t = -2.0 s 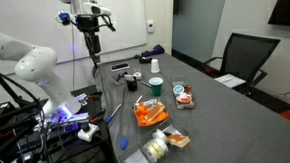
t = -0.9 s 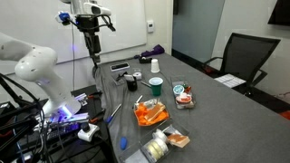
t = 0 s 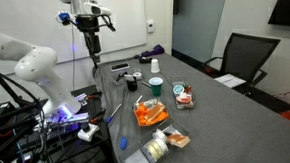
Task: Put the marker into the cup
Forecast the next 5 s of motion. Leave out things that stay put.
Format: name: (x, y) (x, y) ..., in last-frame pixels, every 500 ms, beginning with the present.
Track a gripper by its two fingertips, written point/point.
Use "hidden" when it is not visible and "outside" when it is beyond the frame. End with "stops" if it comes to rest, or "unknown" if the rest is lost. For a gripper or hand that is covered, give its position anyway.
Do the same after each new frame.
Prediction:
gripper: (98, 61)/(93, 58) (98, 61)/(93, 58) (98, 61)/(93, 58) (98, 61)/(93, 58) (98, 61)/(93, 58) (99, 69)/(92, 64) (109, 82)/(98, 76) (113, 85)/(102, 80) (115, 87)/(103, 81) (118, 94)/(107, 89) (120, 102)/(109, 95)

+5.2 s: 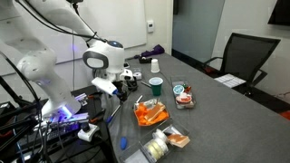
gripper: (121, 104)/(111, 98) (120, 110)/(110, 103) (120, 112)/(110, 106) (120, 112)/(111, 106) (119, 112)/(110, 106) (118, 113)/(110, 107) (118, 115)/(112, 109) (116, 114)/(114, 112) (115, 114)/(114, 113) (117, 113)/(115, 111) (123, 107)/(121, 105)

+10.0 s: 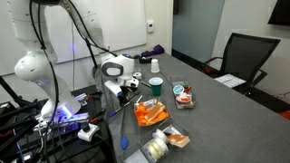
blue-capped marker: (120, 110) (120, 110) (120, 109) (120, 106) (122, 98) (124, 90) (126, 81) (134, 75) (144, 70) (153, 66) (159, 75)
gripper: (122, 107)/(121, 105) (123, 110)/(120, 107) (123, 109)/(122, 108) (123, 106)/(122, 105) (124, 99)/(122, 98) (124, 91)/(123, 90) (128, 81)/(127, 80) (136, 73)/(135, 72) (144, 68)/(143, 67) (154, 66)/(153, 65) (160, 76)/(159, 75)

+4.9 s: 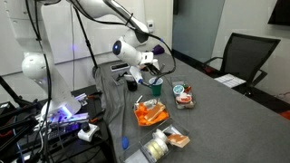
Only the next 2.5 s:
blue-capped marker: (159, 74) (158, 81) (157, 84) (155, 84) (153, 86) (153, 89)
gripper: (160, 75)/(159, 74) (160, 82)/(159, 80) (157, 83)/(155, 82) (156, 84)/(152, 80) (152, 83)/(148, 79) (148, 80)/(148, 80)

